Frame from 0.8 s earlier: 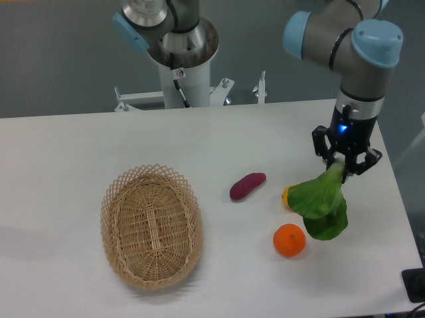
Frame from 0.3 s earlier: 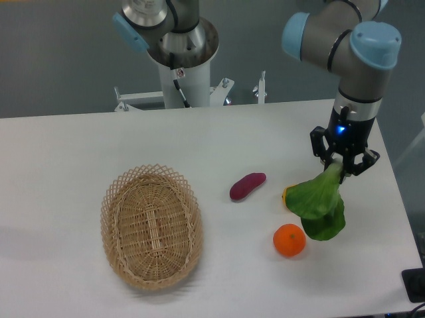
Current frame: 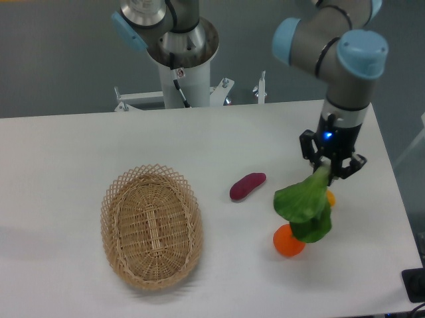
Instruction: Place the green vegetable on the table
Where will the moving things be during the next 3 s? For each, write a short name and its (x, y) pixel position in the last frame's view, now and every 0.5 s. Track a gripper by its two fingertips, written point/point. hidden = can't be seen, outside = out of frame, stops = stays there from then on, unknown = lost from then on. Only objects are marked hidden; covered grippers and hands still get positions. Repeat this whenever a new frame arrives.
green bok choy: (306, 205) (271, 219) (245, 233) (236, 239) (243, 242) stops
gripper: (331, 182)/(319, 175) (296, 191)/(284, 185) (265, 214)/(255, 207) (263, 215)/(254, 207) (278, 225)/(251, 203) (311, 225)/(279, 206) (370, 203)/(332, 185)

